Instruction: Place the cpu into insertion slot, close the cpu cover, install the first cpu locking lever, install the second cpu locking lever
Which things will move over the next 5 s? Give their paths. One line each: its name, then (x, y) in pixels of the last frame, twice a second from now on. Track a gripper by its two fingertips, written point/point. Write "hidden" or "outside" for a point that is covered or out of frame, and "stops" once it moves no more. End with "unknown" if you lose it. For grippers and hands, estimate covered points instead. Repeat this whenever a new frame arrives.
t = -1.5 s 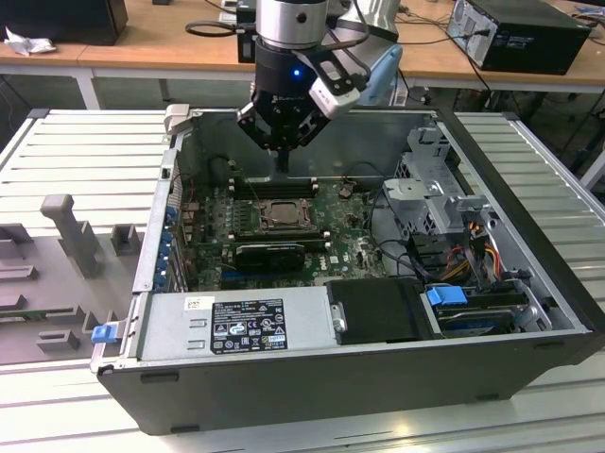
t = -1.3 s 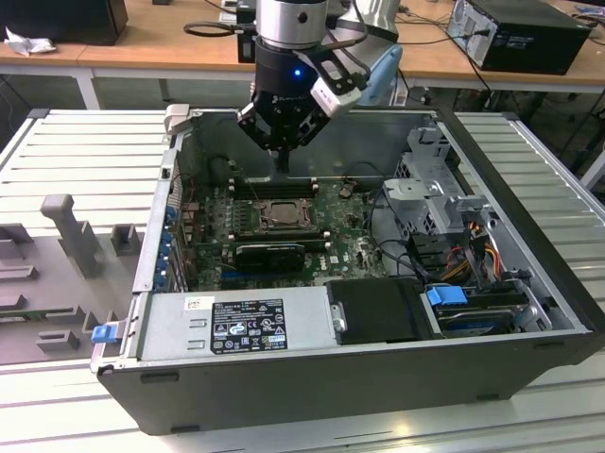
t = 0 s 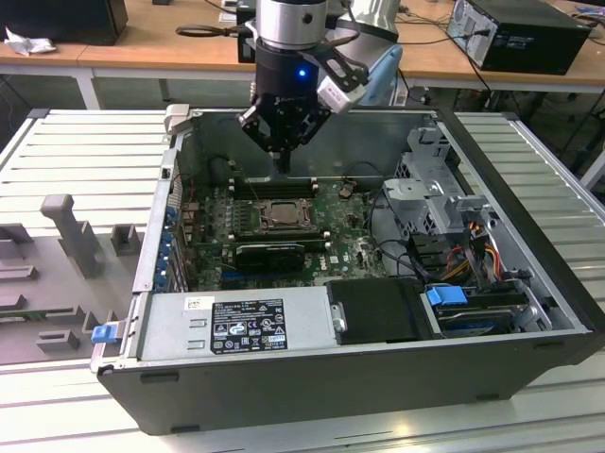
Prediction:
gripper: (282, 172)/(282, 172) (281, 173)/(280, 173) (275, 174)/(275, 174) (273, 175)/(272, 175) (271, 177)/(270, 177) (272, 182)/(271, 182) (271, 188)/(270, 188) (255, 189)/(254, 189) (243, 190)/(243, 190) (239, 191)/(238, 191) (237, 190)/(237, 190)

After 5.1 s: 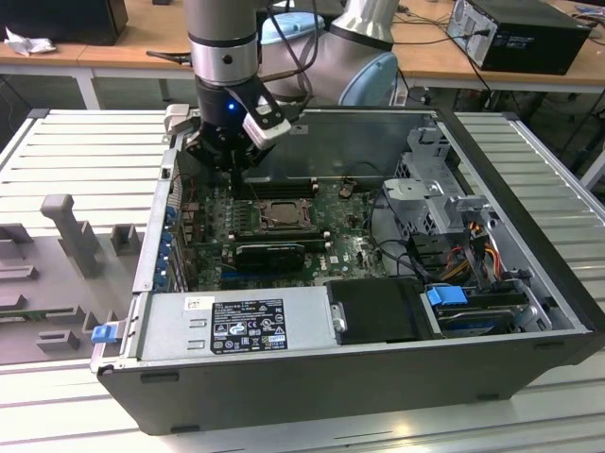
metal CPU locking lever: (251, 186) (257, 187) (263, 188) (270, 190) (276, 191) stops
gripper: (237, 189)/(237, 189) (237, 184)/(237, 184) (245, 182)/(244, 182) (266, 181)/(265, 181) (279, 182)/(279, 182) (282, 183)/(282, 183) (282, 185)/(281, 185) stops

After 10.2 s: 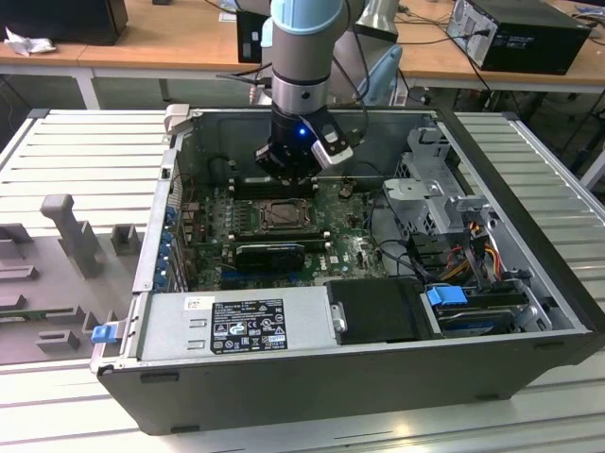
gripper: (293, 194)/(292, 194) (293, 192)/(293, 192) (293, 193)/(293, 193) (294, 195)/(293, 195) (294, 191)/(294, 191) (295, 185)/(294, 185) (295, 180)/(295, 180) (296, 187)/(295, 187) (298, 201)/(297, 201) (294, 219)/(294, 219) (279, 221)/(279, 221)

